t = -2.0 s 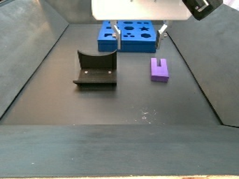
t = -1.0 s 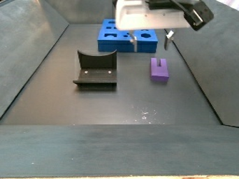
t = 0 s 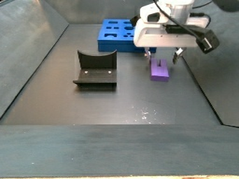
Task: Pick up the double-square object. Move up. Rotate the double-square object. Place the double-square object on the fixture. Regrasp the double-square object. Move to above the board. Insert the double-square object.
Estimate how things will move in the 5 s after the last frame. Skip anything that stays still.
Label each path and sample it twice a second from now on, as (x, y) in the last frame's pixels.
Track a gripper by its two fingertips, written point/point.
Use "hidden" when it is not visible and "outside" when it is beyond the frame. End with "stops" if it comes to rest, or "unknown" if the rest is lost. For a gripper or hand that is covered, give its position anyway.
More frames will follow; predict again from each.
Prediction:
purple double-square block: (159, 70) (164, 71) (165, 70) (167, 67) (169, 61) (169, 60) (167, 67) (165, 73) (160, 74) (154, 72) (149, 69)
gripper: (149, 63)/(172, 63) (155, 65)/(165, 66) (157, 64)/(167, 64) (158, 64)/(168, 64) (159, 57)/(169, 57) (160, 48)/(172, 48) (155, 60)/(167, 60) (155, 67)/(169, 68) (155, 65)/(168, 69) (156, 64)/(168, 70) (157, 64)/(166, 70)

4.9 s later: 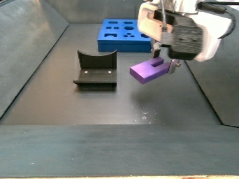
purple double-square block: (150, 70) (146, 67) (146, 63) (146, 61) (150, 59) (153, 57) (159, 57) (161, 61) (160, 69) (157, 74) (157, 74)
gripper: (157, 64)/(167, 70) (159, 63)/(165, 71) (161, 63)/(163, 71) (163, 64)/(160, 70) (165, 65)/(158, 69) (167, 66)/(157, 68) (168, 67)/(156, 67) (168, 70)/(156, 70) (166, 79)/(154, 79) (171, 82)/(145, 82) (174, 71)/(146, 71)

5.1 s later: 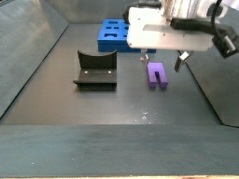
gripper: (174, 69)/(147, 68) (178, 57)/(150, 59) (174, 58)/(152, 65) (170, 56)/(157, 68) (165, 55)/(162, 70) (160, 54)/(168, 70) (156, 55)/(173, 70) (152, 56)/(176, 69) (150, 57)/(179, 66) (149, 60)/(179, 64) (149, 62)/(178, 63)

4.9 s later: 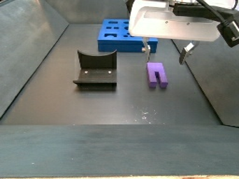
purple double-square block: (157, 74) (157, 74) (157, 74) (158, 74) (159, 69) (162, 58) (164, 46) (168, 32) (169, 15) (152, 0) (141, 2)
gripper: (149, 61)/(178, 63) (148, 70)/(176, 71) (147, 78)/(174, 79) (150, 84)/(166, 85) (153, 78)/(165, 78) (155, 66)/(168, 67) (157, 56)/(170, 57) (160, 41)/(175, 42) (160, 20)/(175, 22) (142, 2)/(157, 4) (131, 14)/(146, 15)

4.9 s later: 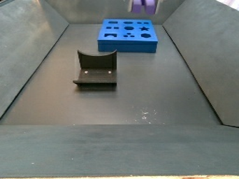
purple double-square block: (143, 2) (134, 5) (124, 7) (112, 8) (104, 8) hidden hidden hidden (94, 64) stops
gripper: (134, 11)/(149, 13) (124, 19)/(139, 19) (115, 22)/(130, 21) (104, 23)/(119, 22) (96, 23)/(111, 23) (90, 23)/(105, 23) (90, 41)/(104, 40) (90, 60)/(103, 60) (83, 71)/(109, 71) (79, 58)/(108, 57) (75, 41)/(107, 41)

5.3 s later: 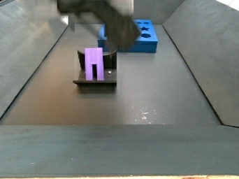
gripper: (75, 26)/(107, 25) (78, 6)/(109, 4) (78, 8)/(109, 4) (78, 8)/(110, 5) (78, 7)/(111, 5) (78, 5)/(112, 3) (80, 14)/(112, 12) (84, 37)/(113, 35) (85, 53)/(113, 52) (85, 60)/(111, 59) (90, 57)/(103, 56)

